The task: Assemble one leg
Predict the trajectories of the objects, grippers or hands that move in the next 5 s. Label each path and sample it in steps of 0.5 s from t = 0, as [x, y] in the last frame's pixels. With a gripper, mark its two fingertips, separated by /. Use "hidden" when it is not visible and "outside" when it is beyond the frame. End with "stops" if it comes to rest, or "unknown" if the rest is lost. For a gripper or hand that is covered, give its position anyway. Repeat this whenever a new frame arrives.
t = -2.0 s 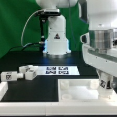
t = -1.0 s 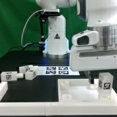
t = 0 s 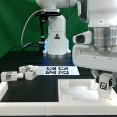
gripper: [101, 83]/[110, 85] [105, 82]/[110, 86] [100, 82]/outside [94, 85]/outside [95, 85]/[113, 85] [99, 85]/[109, 86] [100, 84]/[104, 87] [98, 83]/[107, 88] [94, 83]/[116, 87] [97, 86]/outside [102, 85]/[112, 86]

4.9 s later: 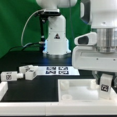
gripper: [102, 85]/[112, 86] [103, 85]/[111, 88] [105, 85]/[110, 88] [95, 85]/[116, 88] [95, 85]/outside [100, 85]/[110, 86] [99, 84]/[108, 87] [100, 84]/[103, 87] [98, 82]/[110, 88] [94, 83]/[114, 87] [96, 85]/[115, 87]

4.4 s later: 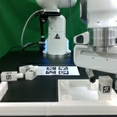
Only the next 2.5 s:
gripper: [95, 83]/[114, 88] [94, 85]/[116, 87] [100, 85]/[110, 86] [101, 83]/[108, 86] [105, 84]/[106, 88] [106, 80]/[109, 86]

